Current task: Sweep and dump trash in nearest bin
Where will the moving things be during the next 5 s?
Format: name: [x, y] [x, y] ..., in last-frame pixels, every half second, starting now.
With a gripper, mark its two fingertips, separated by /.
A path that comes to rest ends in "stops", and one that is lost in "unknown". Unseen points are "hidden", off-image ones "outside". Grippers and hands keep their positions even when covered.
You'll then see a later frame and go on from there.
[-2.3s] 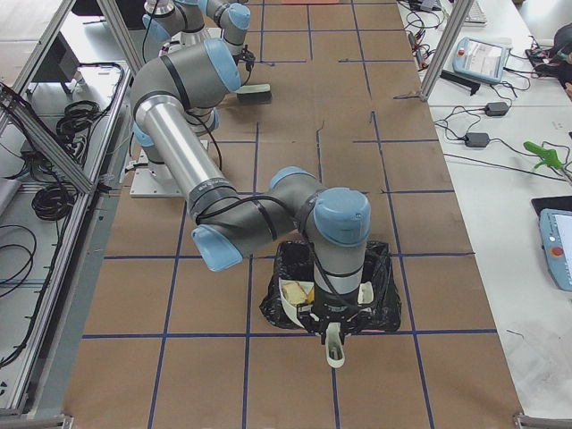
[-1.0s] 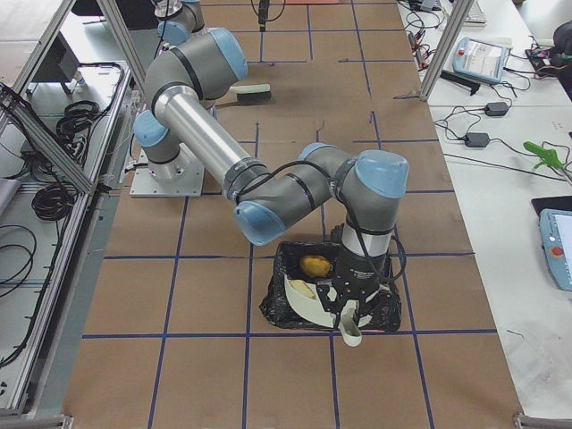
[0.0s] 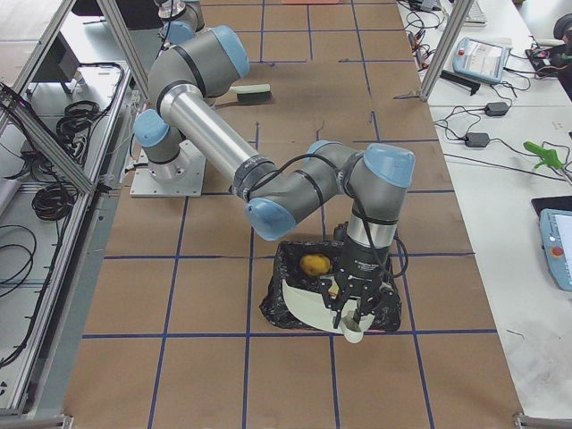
pale green dustpan: [329, 311] [322, 289] [316, 268] [322, 236] [340, 196] [352, 158] [361, 123] [363, 98] [355, 90] [347, 81] [346, 83]
robot's right gripper: [335, 329]/[351, 332] [335, 318]/[352, 320] [314, 288]/[330, 291] [307, 248]/[322, 250] [322, 202]/[336, 205] [326, 152]/[337, 156] [333, 113]/[341, 118] [332, 83]/[337, 88] [328, 67]/[331, 72] [319, 70]/[321, 74] [315, 73]/[316, 78]

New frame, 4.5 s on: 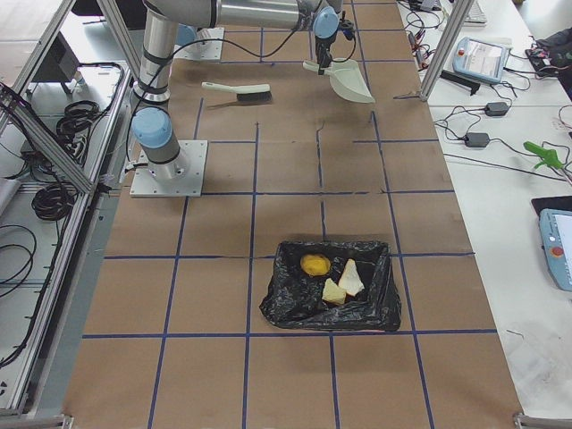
robot's right gripper: [318, 70]/[320, 75] [315, 73]/[316, 78] [318, 73]/[319, 78] [318, 77]/[319, 81] [318, 78]/[319, 83] [320, 76]/[321, 85] [324, 70]/[325, 84] [325, 66]/[326, 81] [325, 71]/[327, 87] [317, 72]/[318, 89] [305, 66]/[304, 84]

